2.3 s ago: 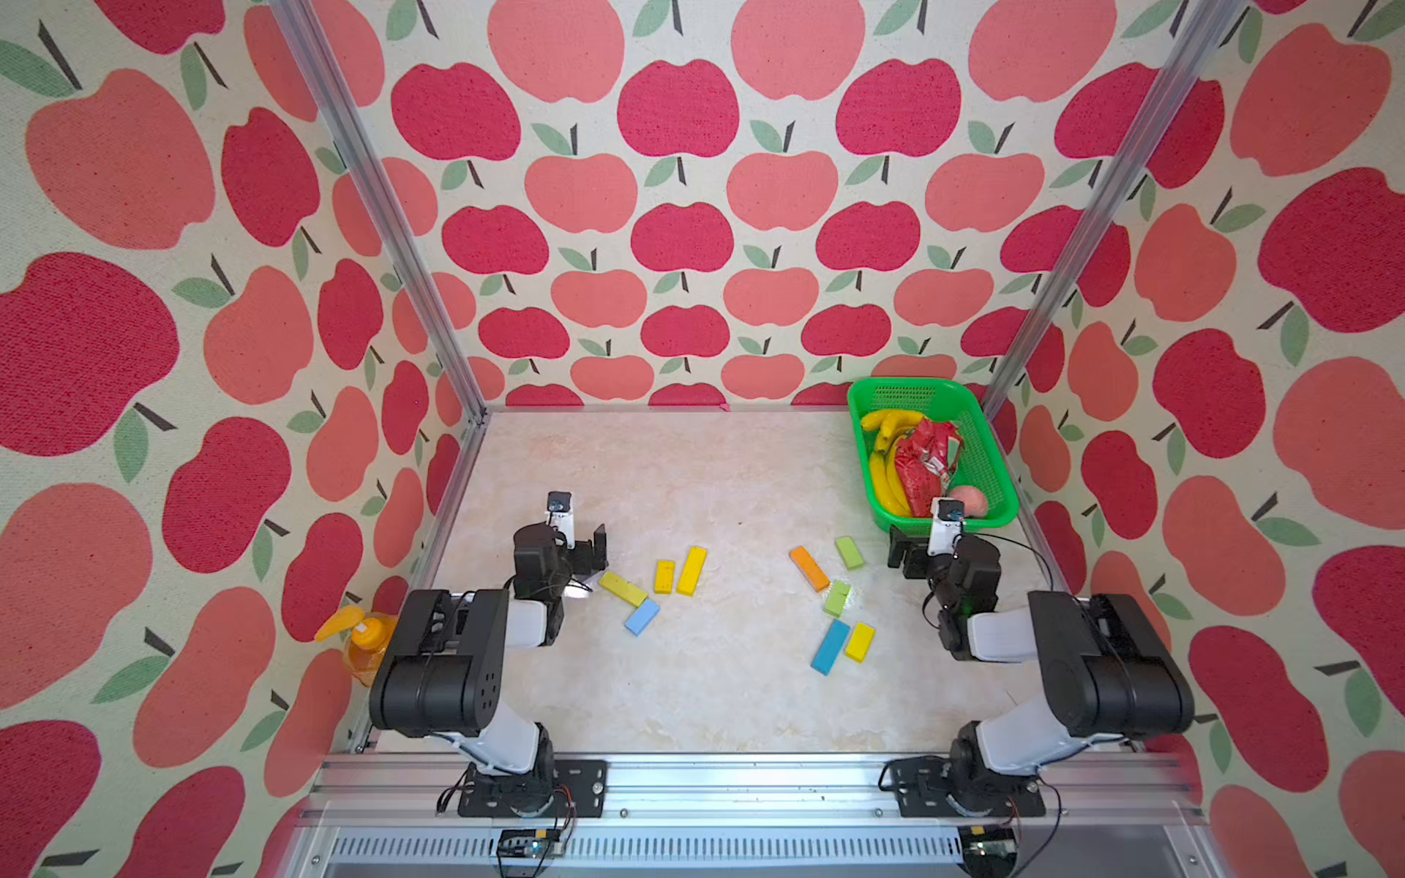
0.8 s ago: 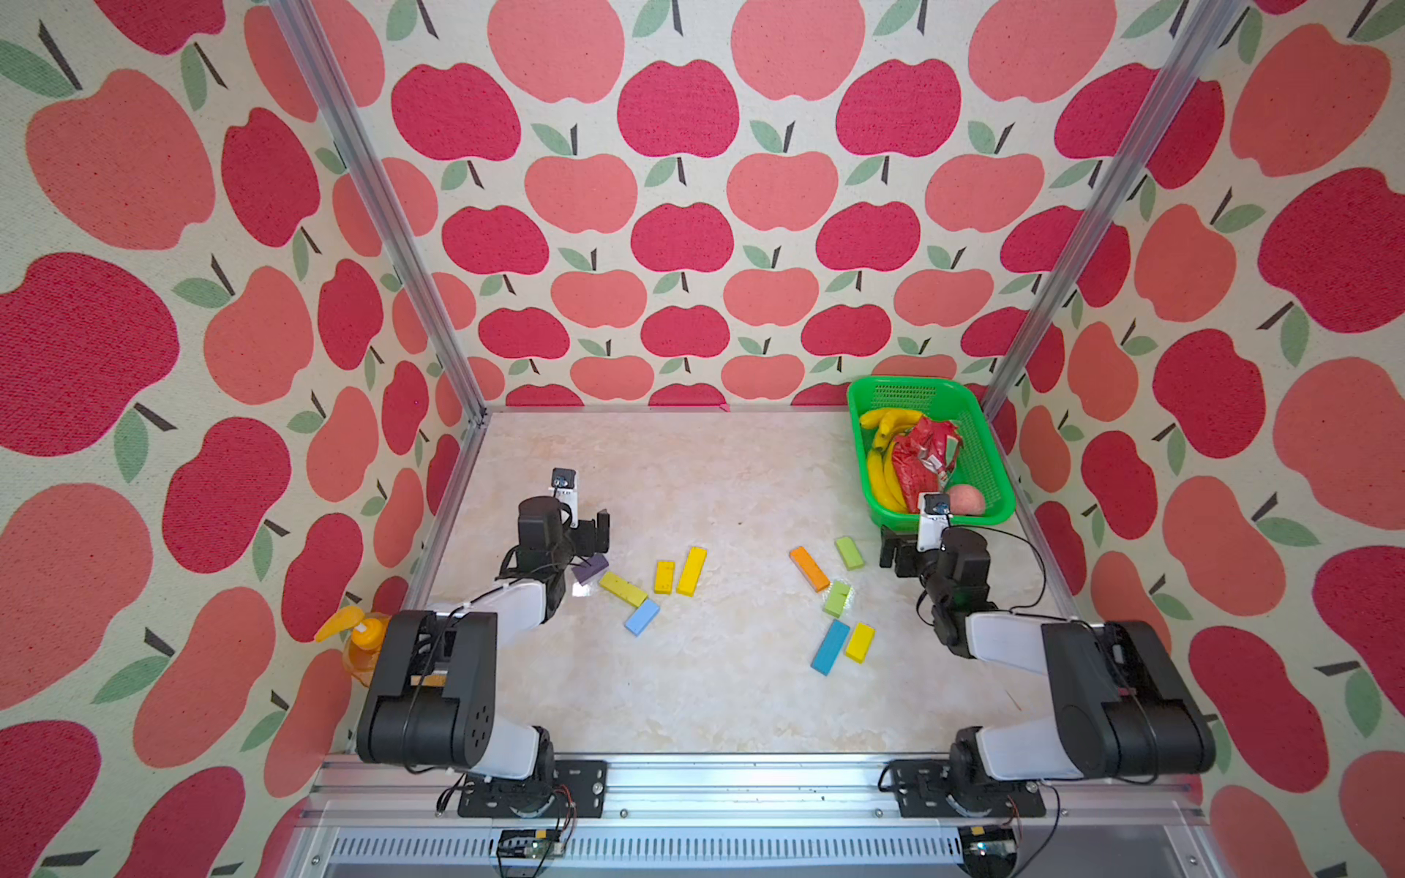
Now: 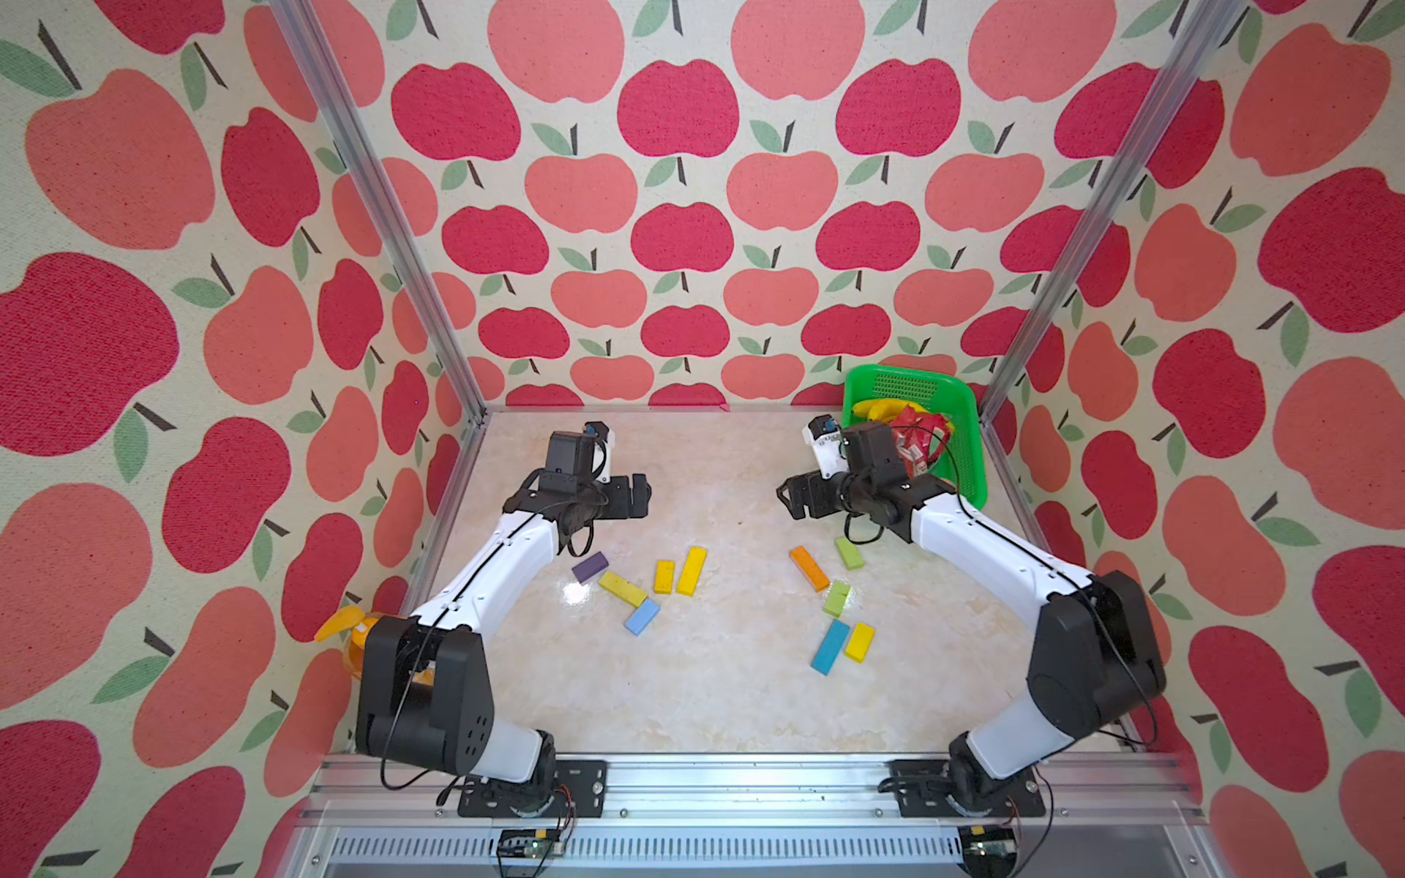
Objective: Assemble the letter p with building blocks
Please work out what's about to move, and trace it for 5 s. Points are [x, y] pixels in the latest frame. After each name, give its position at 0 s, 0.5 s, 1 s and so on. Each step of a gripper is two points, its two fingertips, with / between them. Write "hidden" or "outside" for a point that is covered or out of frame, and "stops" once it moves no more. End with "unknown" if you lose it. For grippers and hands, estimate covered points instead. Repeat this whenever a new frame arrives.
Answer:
robot's left gripper: [601, 493]/[649, 491] [645, 532]/[682, 530] [664, 556]/[692, 552] [674, 549]/[704, 548] [681, 554]/[711, 561] [689, 551]/[697, 551] [674, 543]/[686, 537] [684, 558]/[691, 546] [672, 564]/[676, 551] [665, 562]/[671, 530] [637, 516]/[662, 490]
robot's right gripper: [778, 493]/[819, 481] [728, 542]/[758, 540] [715, 572]/[734, 570] [704, 596]/[723, 593] [738, 579]/[761, 576] [752, 579]/[774, 576] [748, 551]/[770, 550] [744, 541]/[767, 541] stops

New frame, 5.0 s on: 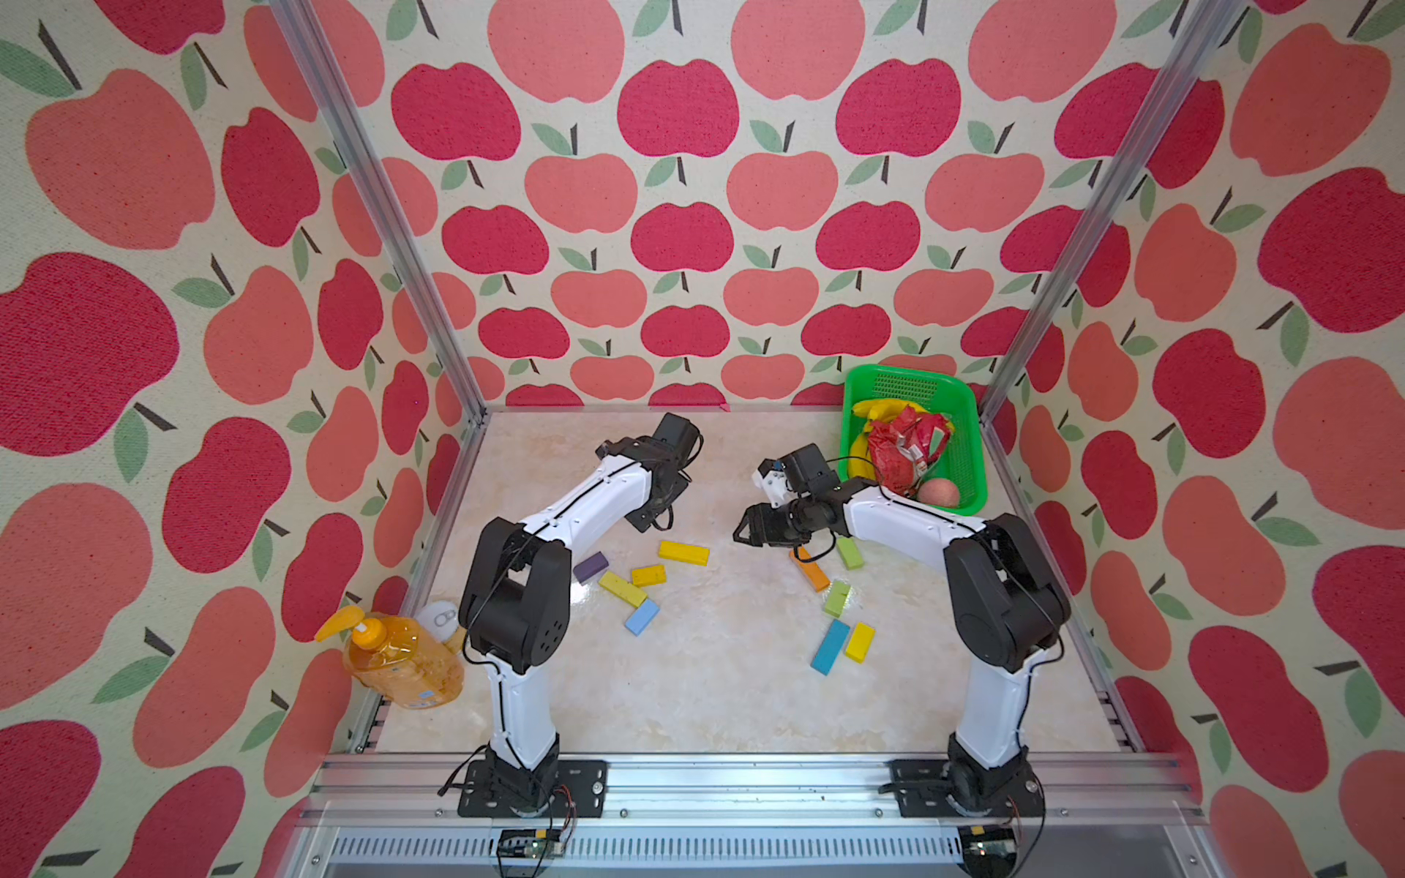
robot's left gripper: [637, 516]/[662, 490] [650, 556]/[655, 554] [652, 542]/[653, 542] [655, 548]/[656, 548] [662, 550]/[662, 549] [664, 545]/[665, 545] [666, 551]/[666, 551] [664, 549]/[665, 549] [662, 538]/[662, 538] [614, 550]/[653, 538] [563, 553]/[606, 525]
robot's right gripper: [735, 537]/[757, 538] [729, 541]/[731, 541] [723, 559]/[723, 559] [717, 562]/[717, 562] [716, 549]/[716, 549] [719, 550]/[719, 550] [719, 560]/[720, 560] [715, 551]/[716, 551] [714, 540]/[715, 540] [697, 554]/[723, 550] [680, 558]/[700, 535]

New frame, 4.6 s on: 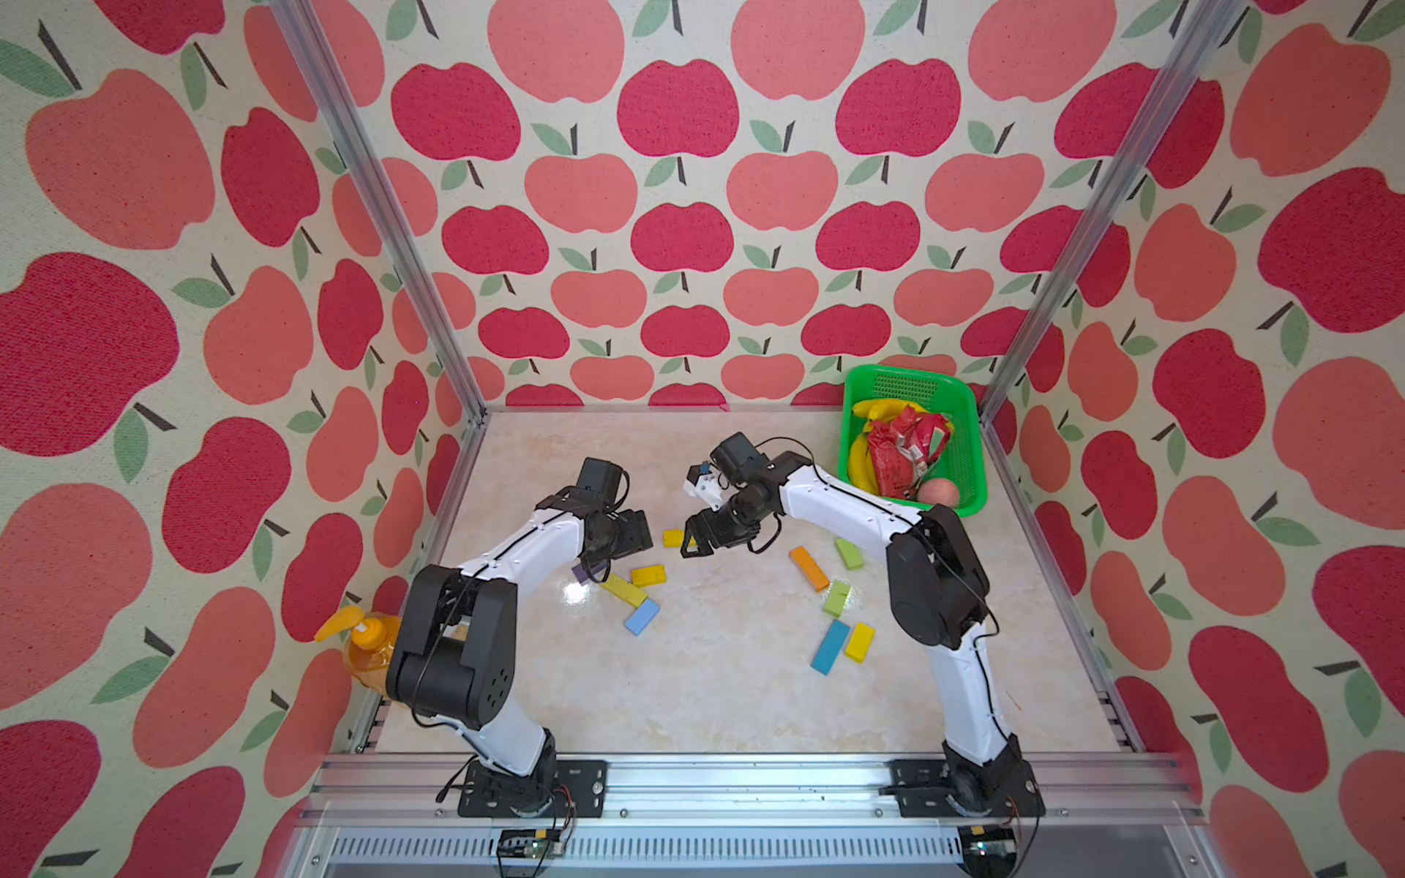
robot's left gripper: [607, 552]/[646, 539] [560, 556]/[602, 526] [552, 571]/[590, 537] [550, 572]/[588, 538] [551, 577]/[588, 543] [552, 579]/[589, 545] [563, 574]/[599, 542] [607, 570]/[646, 546] [614, 563]/[653, 540] stops
robot's right gripper: [684, 553]/[712, 544] [680, 561]/[698, 538] [656, 577]/[663, 547] [651, 578]/[657, 553] [654, 590]/[659, 566] [657, 584]/[661, 571] [656, 563]/[664, 552] [713, 571]/[727, 567] [711, 560]/[725, 558] [711, 568]/[726, 566] [703, 571]/[729, 568]

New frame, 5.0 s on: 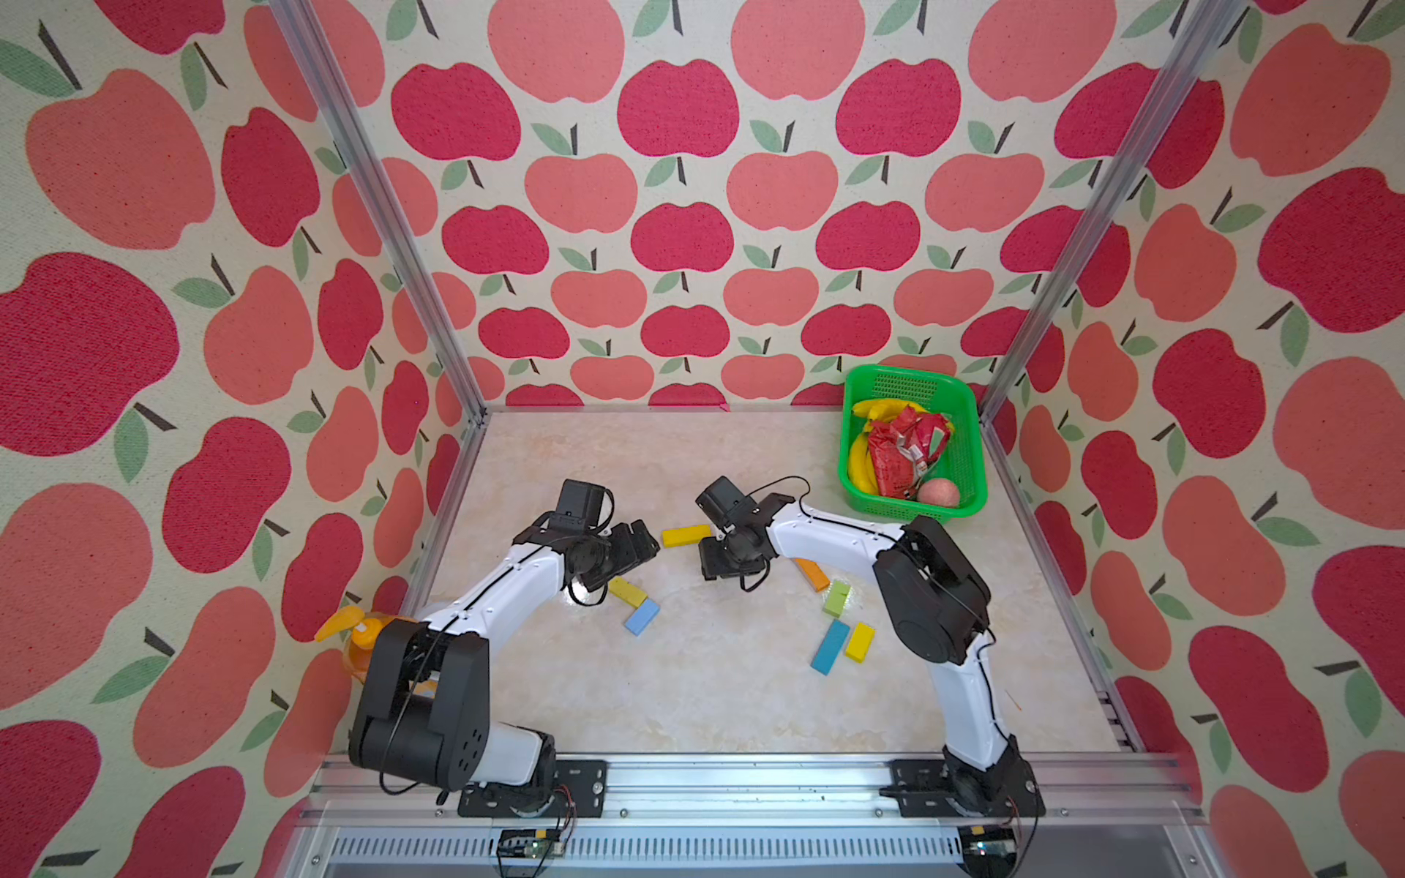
robot's left gripper: [618, 569]/[657, 547] [635, 545]/[659, 531] [651, 537]/[655, 535] [654, 540]/[655, 540] [656, 540]/[656, 539] [653, 539]/[653, 539] [653, 539]/[654, 539] [655, 521]/[656, 520] [674, 492]/[686, 485] [657, 512]/[666, 504] [638, 516]/[649, 509]
robot's right gripper: [703, 571]/[729, 568] [728, 513]/[738, 515] [721, 532]/[721, 532] [714, 516]/[714, 516] [729, 491]/[729, 491] [736, 524]/[736, 524] [728, 541]/[728, 541] [772, 463]/[772, 463] [767, 472]/[767, 472] [753, 492]/[753, 492] [751, 479]/[751, 479]

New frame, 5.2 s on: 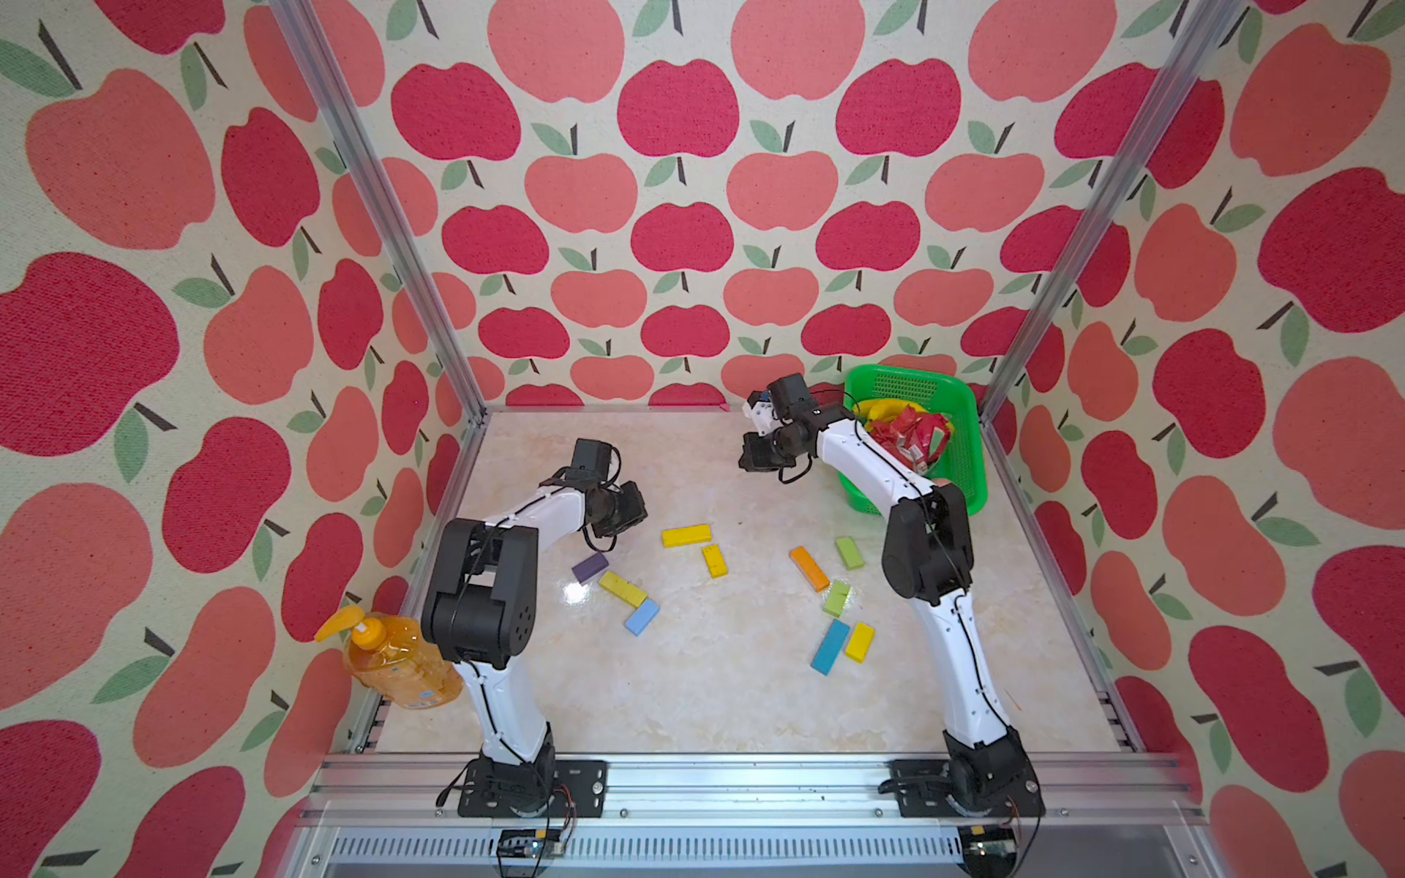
robot's left gripper: [640, 517]/[646, 514] [645, 538]/[649, 536] [655, 539]/[658, 537] [662, 536]/[665, 534] [656, 533]/[664, 529] [669, 505]/[678, 501] [652, 519]/[661, 515] [674, 524]/[681, 522] [692, 576]/[693, 576] stops
robot's right gripper: [739, 465]/[739, 465] [732, 517]/[732, 517] [727, 526]/[727, 526] [730, 530]/[730, 530] [746, 540]/[747, 540] [731, 472]/[732, 472] [736, 500]/[736, 500] [743, 507]/[743, 507] [739, 559]/[739, 559] [732, 558]/[732, 558] [728, 565]/[728, 565]

